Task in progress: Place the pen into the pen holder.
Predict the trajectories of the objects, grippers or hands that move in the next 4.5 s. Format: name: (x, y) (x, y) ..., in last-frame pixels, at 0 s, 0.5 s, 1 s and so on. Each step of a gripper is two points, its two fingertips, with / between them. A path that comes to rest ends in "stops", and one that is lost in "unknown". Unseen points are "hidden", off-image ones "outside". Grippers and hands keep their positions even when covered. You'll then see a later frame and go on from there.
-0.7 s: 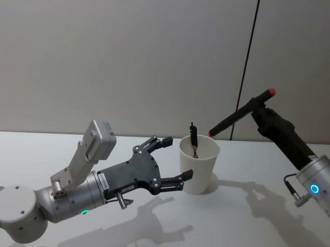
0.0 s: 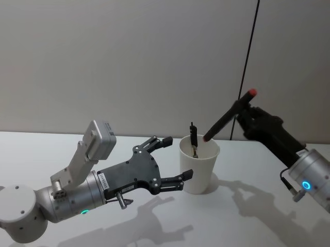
black marker with red ends: (230, 115) (218, 131) (206, 147) (207, 149) stops
left gripper: (172, 140)/(192, 173) (172, 140)/(192, 173) (172, 140)/(192, 173) (172, 140)/(192, 173) (169, 140)/(190, 172) (162, 140)/(185, 170) (155, 140)/(180, 168) (137, 141)/(166, 165) (116, 143)/(147, 163) (102, 144)/(136, 162)
right gripper: (236, 108)/(242, 102) (219, 113)/(228, 108) (203, 119)/(214, 114) (197, 122)/(219, 113) (196, 126)/(224, 115) (202, 132)/(231, 121) (208, 138)/(238, 128) (216, 154)/(249, 144) (224, 167)/(259, 158) (227, 171)/(262, 163)

